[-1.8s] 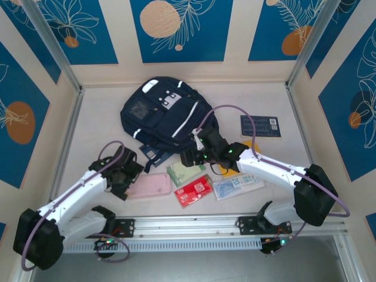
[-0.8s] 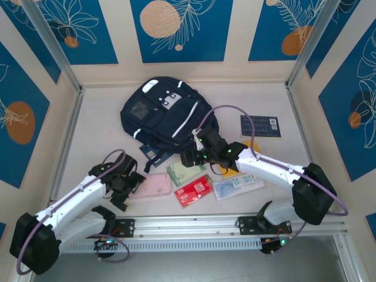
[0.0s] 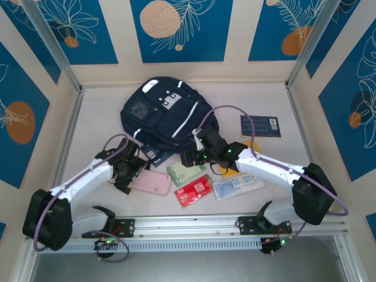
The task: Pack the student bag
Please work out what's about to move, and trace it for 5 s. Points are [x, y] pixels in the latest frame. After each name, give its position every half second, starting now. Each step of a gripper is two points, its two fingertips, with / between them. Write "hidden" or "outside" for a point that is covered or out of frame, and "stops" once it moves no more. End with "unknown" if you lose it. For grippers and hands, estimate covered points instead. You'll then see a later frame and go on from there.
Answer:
pink pencil case: [148, 182] [150, 180] [151, 173] [152, 167] [153, 160] [154, 157] [155, 156] [164, 148] [202, 131] [228, 126] [235, 131]
robot's left gripper: [131, 187]/[142, 168] [134, 185]/[146, 168] [136, 184]/[147, 169] [135, 175]/[146, 158] [138, 163]/[146, 145] [139, 160]/[146, 141] [141, 160]/[147, 141] [141, 160]/[150, 139] [148, 130]/[167, 122] [176, 115]/[193, 123] [182, 115]/[198, 123]
robot's right gripper: [184, 158]/[198, 153] [184, 158]/[198, 153] [184, 158]/[198, 153] [182, 155]/[196, 150] [167, 156]/[173, 154] [159, 160]/[163, 158] [160, 156]/[162, 156] [166, 154]/[168, 154] [203, 134]/[206, 136] [243, 133]/[246, 136] [243, 140]/[246, 143]

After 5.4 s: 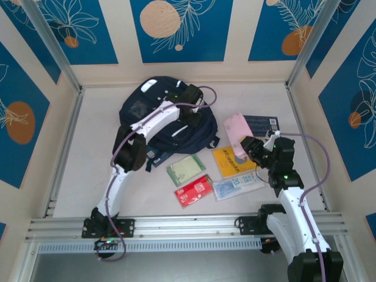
pink pencil case: [240, 136] [221, 137] [197, 126] hidden hidden hidden hidden hidden hidden hidden hidden
green notebook: [186, 170] [186, 170] [186, 170] [186, 170] [186, 170] [186, 170] [186, 170] [186, 170] [185, 170] [181, 174] [177, 176]
robot's left gripper: [192, 122]/[193, 122] [173, 93]/[173, 93] [168, 89]/[168, 89] [172, 92]/[172, 92] [172, 90]/[172, 90] [171, 88]/[172, 88] [178, 99]/[184, 98] [159, 116]/[168, 114] [148, 166]/[156, 164] [150, 172]/[159, 169] [150, 180]/[159, 176]
robot's right gripper: [241, 139]/[244, 143] [227, 142]/[230, 145] [201, 130]/[204, 133] [178, 106]/[181, 109] [163, 95]/[172, 103] [179, 102]/[193, 108] [209, 131]/[227, 134] [197, 147]/[211, 146] [188, 154]/[202, 155] [180, 167]/[192, 166] [179, 172]/[192, 172]

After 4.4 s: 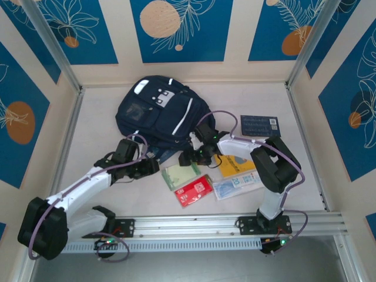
green notebook: [181, 174] [178, 176] [174, 178] [172, 179] [173, 178] [175, 176] [202, 157] [216, 154] [221, 153] [222, 150] [207, 138]
robot's left gripper: [150, 171]/[158, 168] [150, 178]/[158, 175] [153, 183]/[161, 180] [154, 183]/[161, 180] [156, 181]/[163, 178] [153, 177]/[161, 173] [161, 132]/[172, 132] [178, 109]/[188, 110] [186, 116]/[186, 116] [178, 100]/[178, 100] [170, 95]/[170, 95]
robot's right gripper: [181, 164]/[194, 164] [179, 172]/[191, 171] [178, 173]/[190, 172] [176, 168]/[185, 172] [173, 169]/[179, 173] [178, 172]/[180, 173] [205, 155]/[207, 156] [220, 152]/[222, 153] [227, 154]/[230, 155] [229, 150]/[232, 152] [212, 139]/[214, 141]

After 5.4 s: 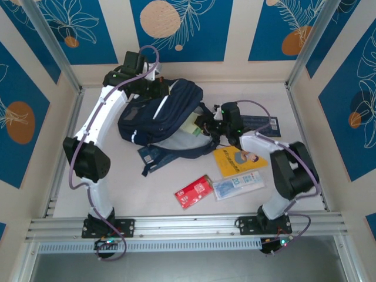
red packet: [194, 192] [194, 192] [194, 192] [194, 192] [194, 192] [194, 192] [187, 190] [183, 187] [183, 187] [183, 187] [187, 181]
robot's left gripper: [170, 93]/[170, 93] [171, 92]/[171, 92] [168, 92]/[168, 92] [170, 98]/[170, 98] [172, 122]/[178, 121] [168, 163]/[175, 163] [168, 166]/[174, 166] [165, 180]/[169, 180] [167, 193]/[168, 193] stops
robot's right gripper: [193, 122]/[195, 124] [169, 101]/[172, 105] [168, 103]/[176, 114] [197, 120]/[207, 128] [203, 158]/[212, 159] [197, 193]/[201, 192] [186, 193]/[189, 192] [190, 172]/[199, 172] [199, 171]/[210, 173] [192, 177]/[200, 179] [190, 180]/[192, 181]

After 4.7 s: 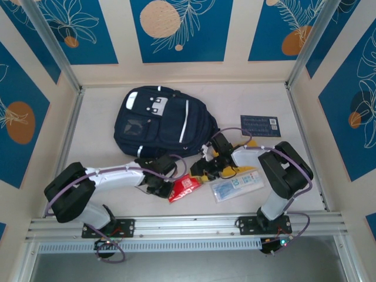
red packet: [183, 187] [190, 177] [194, 166] [193, 156] [194, 155] [198, 154] [211, 148] [224, 156] [228, 159] [223, 153] [208, 144]
robot's left gripper: [168, 195]/[168, 195] [162, 191]/[168, 193] [153, 164]/[170, 164] [172, 161]/[178, 161] [178, 159]/[178, 159] [178, 161]/[178, 161] [172, 144]/[182, 143] [180, 111]/[194, 112] [188, 125]/[188, 125] [178, 115]/[178, 115] [172, 114]/[172, 114]
robot's right gripper: [190, 177]/[196, 179] [193, 175]/[193, 175] [205, 159]/[206, 159] [205, 153]/[205, 154] [206, 152]/[207, 154] [203, 157]/[203, 158] [219, 151]/[220, 151] [229, 160]/[230, 160] [230, 161]/[230, 161] [228, 157]/[229, 158] [219, 144]/[220, 145]

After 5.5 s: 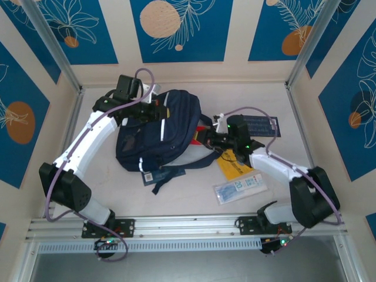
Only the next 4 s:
navy backpack: [164, 132] [164, 132] [165, 131] [166, 134] [166, 139] [166, 139] [165, 137] [159, 127] [152, 118]
robot's left gripper: [169, 115]/[169, 115] [167, 111]/[167, 111] [166, 108]/[166, 108] [166, 112]/[166, 112] [167, 123]/[175, 119] [163, 157]/[172, 155] [155, 167]/[164, 164] [148, 164]/[159, 161] [143, 169]/[154, 166]
robot's right gripper: [194, 137]/[194, 138] [157, 135]/[158, 137] [151, 137]/[160, 142] [181, 149]/[192, 152] [211, 151]/[223, 154] [209, 159]/[220, 160] [192, 168]/[199, 167] [176, 145]/[185, 144] [174, 153]/[183, 151]

